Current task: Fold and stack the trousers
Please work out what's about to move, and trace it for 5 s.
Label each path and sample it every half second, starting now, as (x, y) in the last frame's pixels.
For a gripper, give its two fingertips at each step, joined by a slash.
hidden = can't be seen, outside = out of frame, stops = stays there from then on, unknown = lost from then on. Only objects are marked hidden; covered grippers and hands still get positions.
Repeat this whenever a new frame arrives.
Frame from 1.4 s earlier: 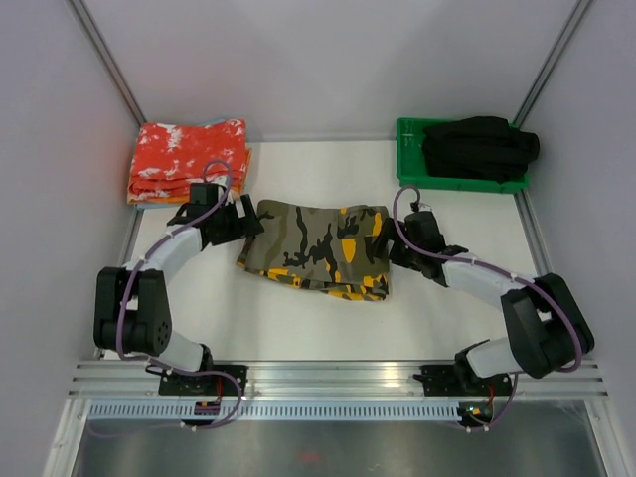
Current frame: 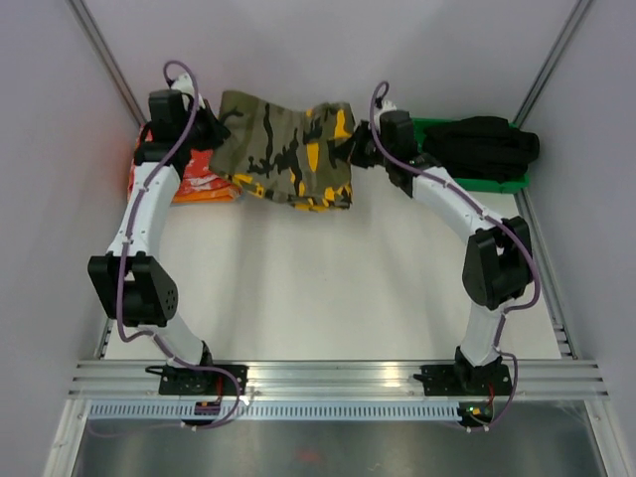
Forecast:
folded camouflage trousers: (285, 151) (249, 133) (223, 156) (206, 148) (202, 156) (195, 154) (199, 158) stops
robot's left gripper: (227, 132)/(227, 132) (189, 131)/(189, 131) (161, 161)/(161, 161) (146, 149)/(146, 149) (144, 146)/(144, 146) (132, 144)/(132, 144) (116, 154)/(135, 132) (147, 168)/(172, 147) (163, 155)/(190, 138) (242, 137)/(272, 129) (244, 160)/(273, 160)
robot's right gripper: (336, 153)/(336, 153) (294, 124)/(294, 124) (279, 147)/(279, 147) (260, 141)/(260, 141) (267, 152)/(288, 156) (272, 141)/(294, 142) (278, 170)/(300, 170) (297, 140)/(316, 143) (307, 157)/(329, 160) (342, 163)/(369, 164) (362, 167)/(391, 167)

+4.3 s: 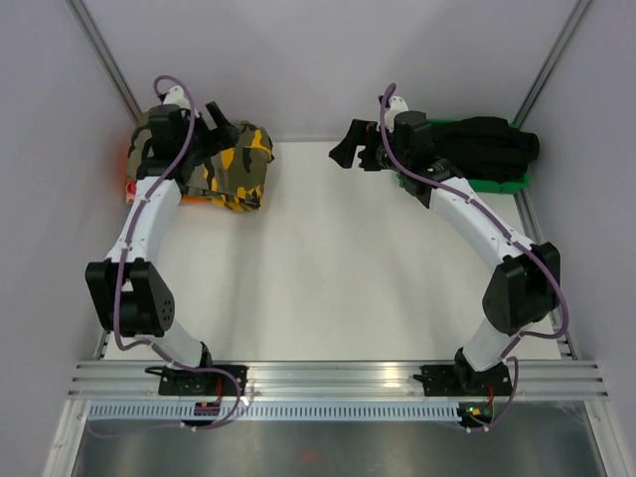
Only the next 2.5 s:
robot's left gripper: (211, 142)/(240, 131) (256, 155)/(286, 153) (252, 156)/(263, 157) (249, 135)/(249, 135) (232, 126)/(264, 126) (196, 165)/(234, 169)
robot's right gripper: (332, 153)/(358, 154) (359, 166)/(387, 167) (365, 174)/(394, 174) (369, 176)/(398, 176) (377, 159)/(408, 160) (425, 176)/(461, 177)

